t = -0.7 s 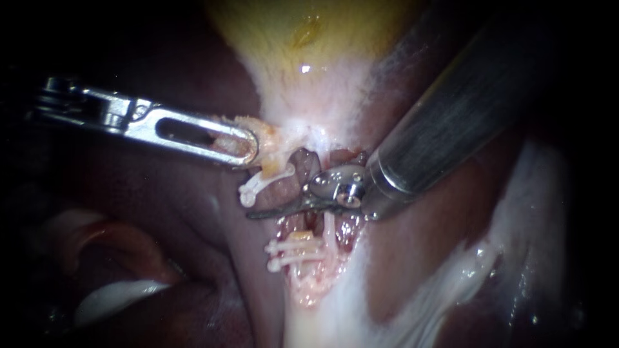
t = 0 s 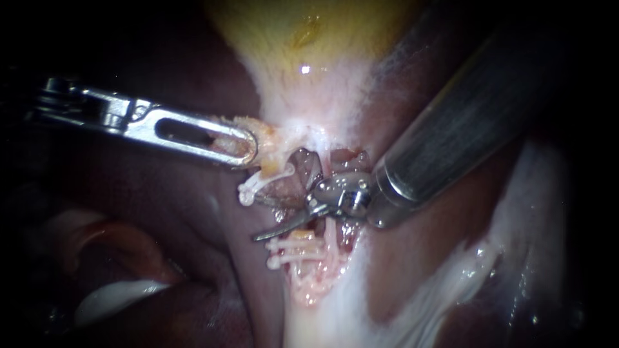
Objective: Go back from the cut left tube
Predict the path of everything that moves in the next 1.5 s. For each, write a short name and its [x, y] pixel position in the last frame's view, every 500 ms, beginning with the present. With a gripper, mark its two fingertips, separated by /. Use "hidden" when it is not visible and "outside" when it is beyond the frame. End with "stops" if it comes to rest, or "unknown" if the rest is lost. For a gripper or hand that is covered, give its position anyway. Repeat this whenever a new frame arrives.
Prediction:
right gripper: [257, 200]/[252, 239] [277, 204]/[287, 249] [330, 189]/[341, 239] [391, 170]/[400, 224]

